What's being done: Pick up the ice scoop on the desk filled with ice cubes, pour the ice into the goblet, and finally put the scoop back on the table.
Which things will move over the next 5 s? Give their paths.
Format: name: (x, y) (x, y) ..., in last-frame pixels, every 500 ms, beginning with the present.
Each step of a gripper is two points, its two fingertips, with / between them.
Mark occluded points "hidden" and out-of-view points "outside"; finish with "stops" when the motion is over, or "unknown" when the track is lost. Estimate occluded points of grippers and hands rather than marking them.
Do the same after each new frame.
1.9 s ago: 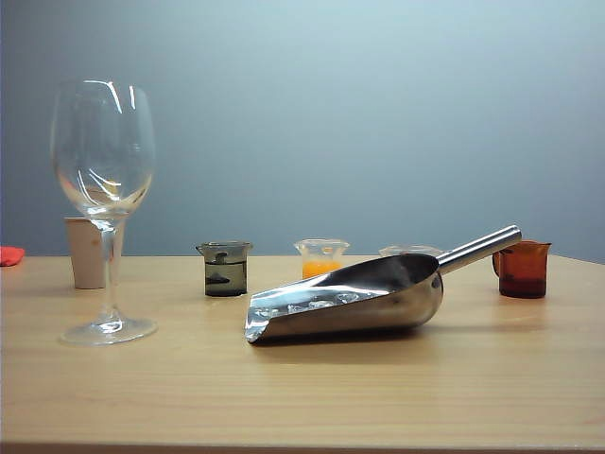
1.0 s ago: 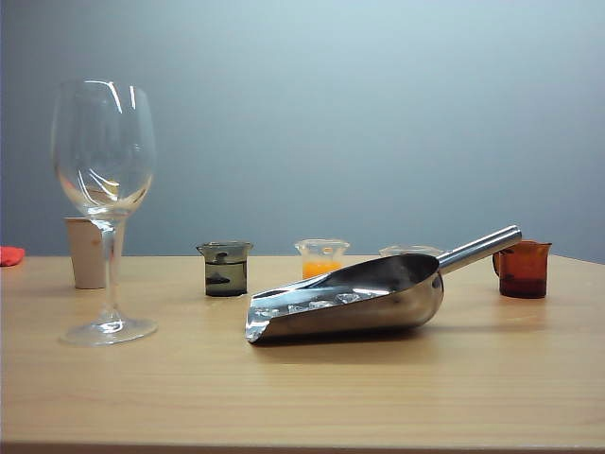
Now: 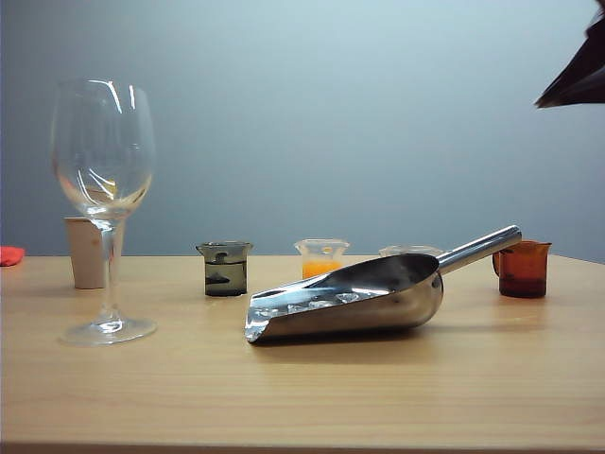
robot's right gripper: (549, 100)/(549, 100) (506, 133)/(506, 133) (517, 175)/(517, 175) (497, 208)/(520, 262) (487, 219)/(512, 278) (454, 226)/(477, 280) (454, 227)/(477, 280) (454, 227)/(477, 280) (451, 232)/(471, 276) (444, 235)/(464, 277) (452, 255)/(457, 264)

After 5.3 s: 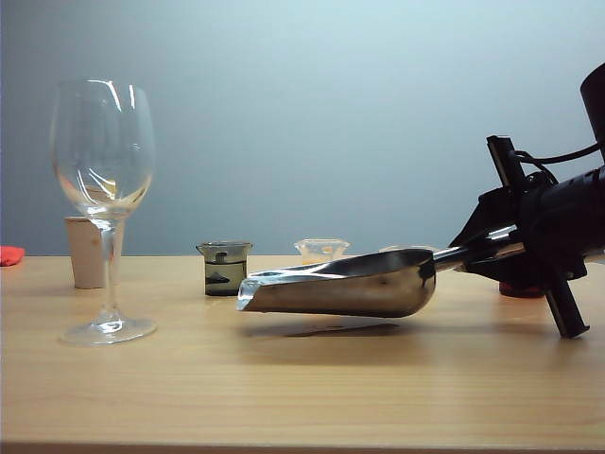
metal ice scoop: (364, 281) (350, 253) (341, 205) (333, 131) (317, 45) (281, 36) (253, 32) (249, 38) (234, 55) (229, 67) (229, 72)
robot's right gripper: (455, 258)/(458, 267) (442, 241)/(444, 251) (436, 214)/(437, 224) (428, 145)/(429, 154) (404, 72)/(404, 80) (369, 63)/(369, 71) (350, 60)/(350, 69) (335, 45)/(337, 54) (332, 59)/(334, 68) (323, 61)/(326, 70) (322, 63)/(325, 72)

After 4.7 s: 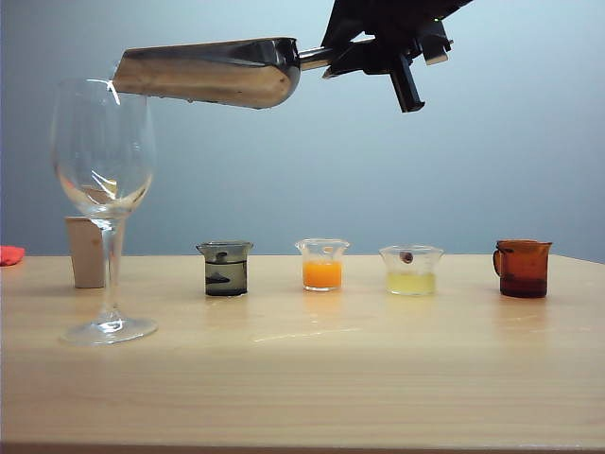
metal ice scoop: (231, 72) (228, 72) (232, 68) (233, 67) (231, 65) (231, 65) (230, 64) (232, 55) (280, 25) (387, 56) (526, 155)
clear ice cubes: hidden hidden hidden hidden (118, 90) (109, 163) (104, 178) (99, 169) stops
robot's right gripper: (322, 64)/(325, 72) (320, 63)/(323, 71) (319, 48)/(322, 57) (319, 47)/(322, 55) (316, 44)/(319, 53) (316, 44)/(319, 52) (315, 41)/(319, 50) (315, 28)/(319, 36) (331, 17)/(333, 26) (455, 28)/(458, 37) outside

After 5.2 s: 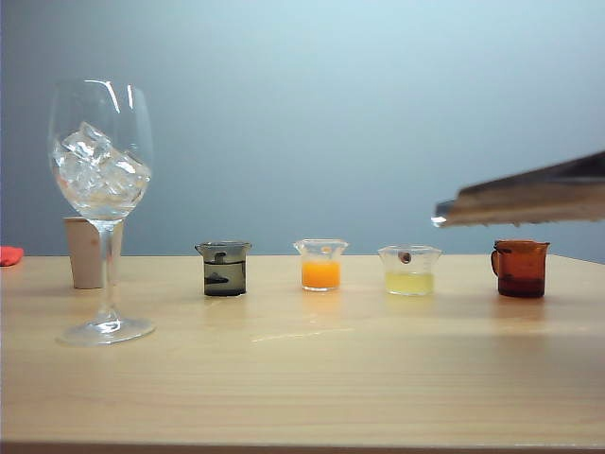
metal ice scoop: (565, 189) (603, 214) (603, 238) (603, 264) (603, 257) (603, 257) stops

